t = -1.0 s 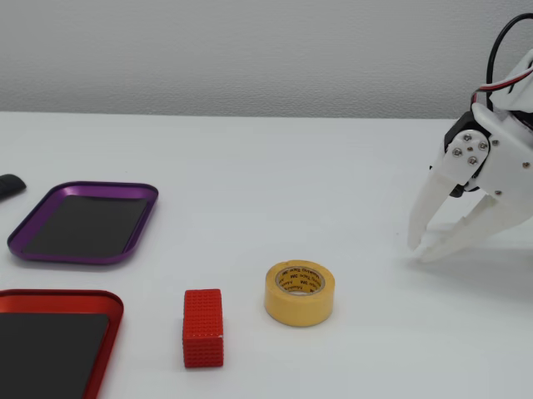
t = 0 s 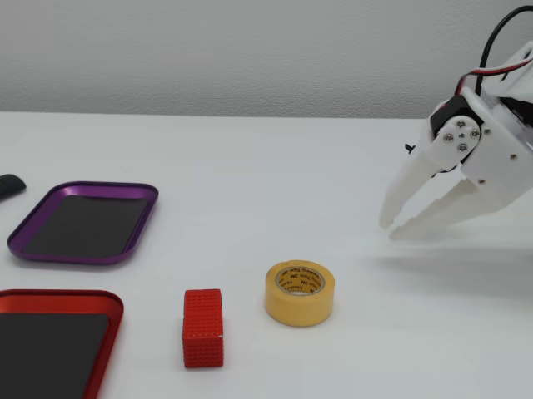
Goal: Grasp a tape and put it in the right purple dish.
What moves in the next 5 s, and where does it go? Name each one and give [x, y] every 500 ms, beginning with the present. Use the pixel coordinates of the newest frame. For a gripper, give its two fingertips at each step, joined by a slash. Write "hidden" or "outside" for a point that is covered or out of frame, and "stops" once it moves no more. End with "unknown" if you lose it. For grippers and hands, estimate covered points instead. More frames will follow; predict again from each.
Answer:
yellow masking tape roll: [300, 293] [300, 293] [300, 293] [301, 291] [306, 288] [306, 288] [306, 288] [310, 273] [247, 174] [128, 129] [83, 147]
white robot gripper: [383, 227]/[391, 238] [401, 211]/[420, 224] [363, 227]/[411, 241] [328, 242]/[384, 257] [308, 279]/[364, 286] [299, 277]/[354, 286] [309, 278]/[361, 286] [319, 270]/[354, 280] [260, 178]/[272, 201] [141, 137]/[148, 162] [94, 154]/[108, 174]

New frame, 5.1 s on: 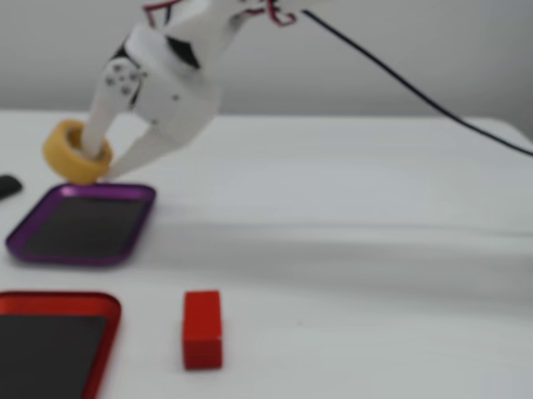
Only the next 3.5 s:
yellow masking tape roll: [77, 152] [69, 187] [60, 222] stops
white robot gripper: [88, 158]/[103, 177] outside outside outside [382, 234]/[412, 256] [393, 240]/[416, 258] [406, 247]/[420, 261] [414, 252]/[422, 263]

